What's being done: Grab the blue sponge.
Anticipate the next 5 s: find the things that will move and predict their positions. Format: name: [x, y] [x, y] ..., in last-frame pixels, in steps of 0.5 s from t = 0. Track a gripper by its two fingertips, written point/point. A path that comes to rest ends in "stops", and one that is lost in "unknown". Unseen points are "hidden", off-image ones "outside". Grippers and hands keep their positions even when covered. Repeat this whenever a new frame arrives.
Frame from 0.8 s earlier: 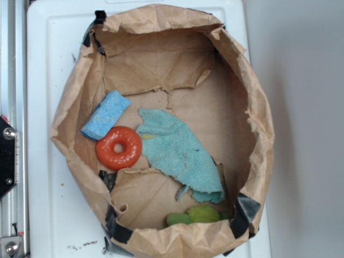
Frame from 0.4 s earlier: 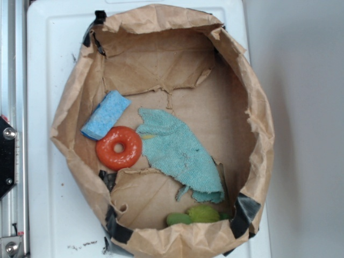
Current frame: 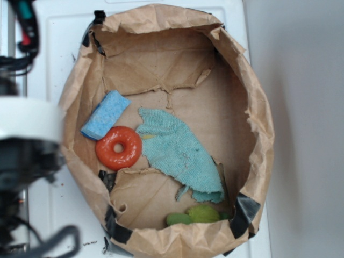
black robot gripper: outside [57, 130]/[102, 178] [96, 88]/[136, 133] [111, 71]/[149, 114] [114, 76]/[151, 117] [119, 88]/[155, 123] [115, 86]/[150, 121] [108, 84]/[142, 119] [99, 96]/[135, 127] [98, 104]/[131, 130] [98, 108]/[124, 128]

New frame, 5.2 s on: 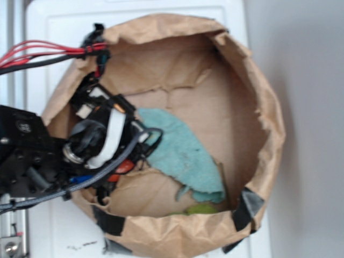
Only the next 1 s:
black robot gripper: [99, 107]/[119, 125] [103, 110]/[124, 129] [114, 104]/[137, 125]

